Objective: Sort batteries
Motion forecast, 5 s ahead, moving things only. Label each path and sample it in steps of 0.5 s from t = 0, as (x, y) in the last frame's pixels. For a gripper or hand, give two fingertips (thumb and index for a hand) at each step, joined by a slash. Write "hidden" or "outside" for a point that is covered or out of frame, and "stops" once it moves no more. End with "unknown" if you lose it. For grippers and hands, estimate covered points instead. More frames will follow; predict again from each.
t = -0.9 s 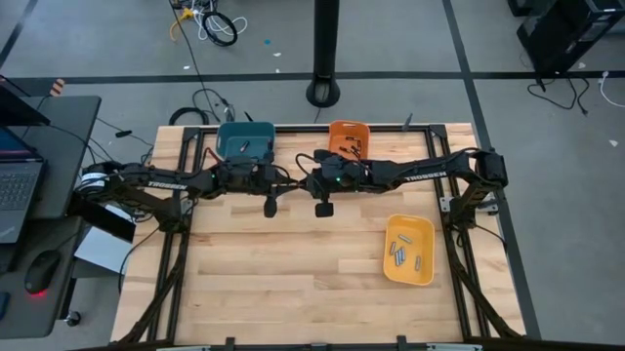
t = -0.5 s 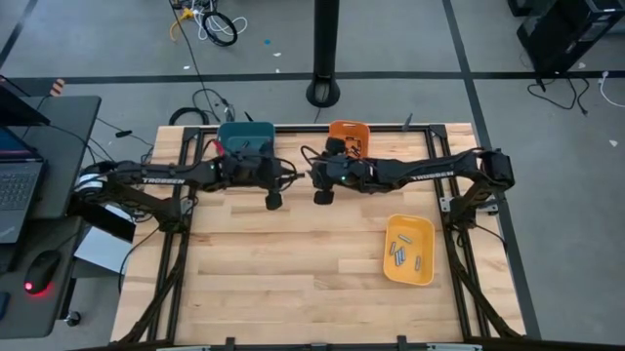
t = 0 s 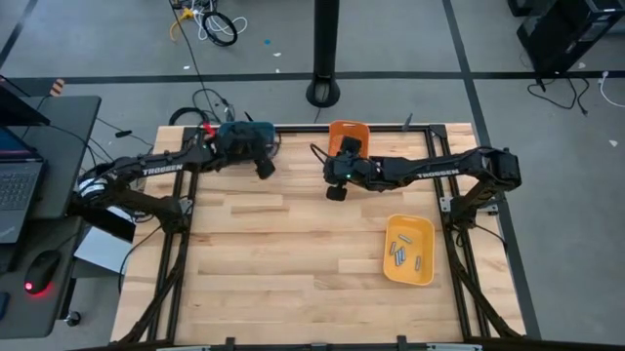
robot's left gripper: (271, 145)/(273, 148) (253, 143)/(255, 146) (252, 144)/(254, 146) (250, 139)/(257, 146) (265, 138)/(266, 139) (269, 162)/(269, 163) (271, 180)/(271, 181) (272, 185)/(272, 185) (270, 182)/(270, 182) (257, 184)/(257, 184) (243, 184)/(244, 185)
robot's right gripper: (326, 166)/(328, 158) (327, 163)/(327, 162) (329, 159)/(329, 158) (329, 159)/(329, 158) (333, 165)/(333, 165) (325, 197)/(325, 197) (341, 225)/(341, 224) (371, 222)/(371, 222) (379, 212)/(379, 212) (385, 196)/(385, 196) (388, 192)/(388, 192)

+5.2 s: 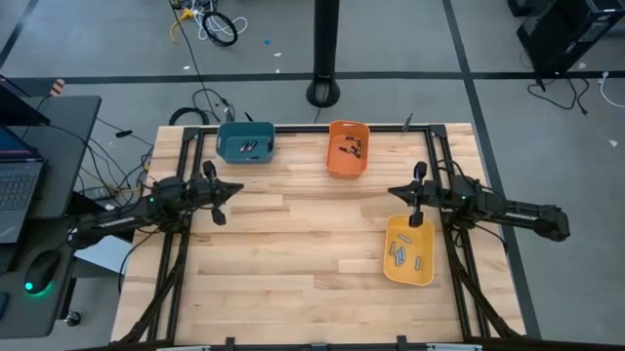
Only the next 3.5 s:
human hand: outside outside outside outside outside (35, 310)/(27, 286) (51, 285)/(42, 259) (50, 285)/(44, 258)

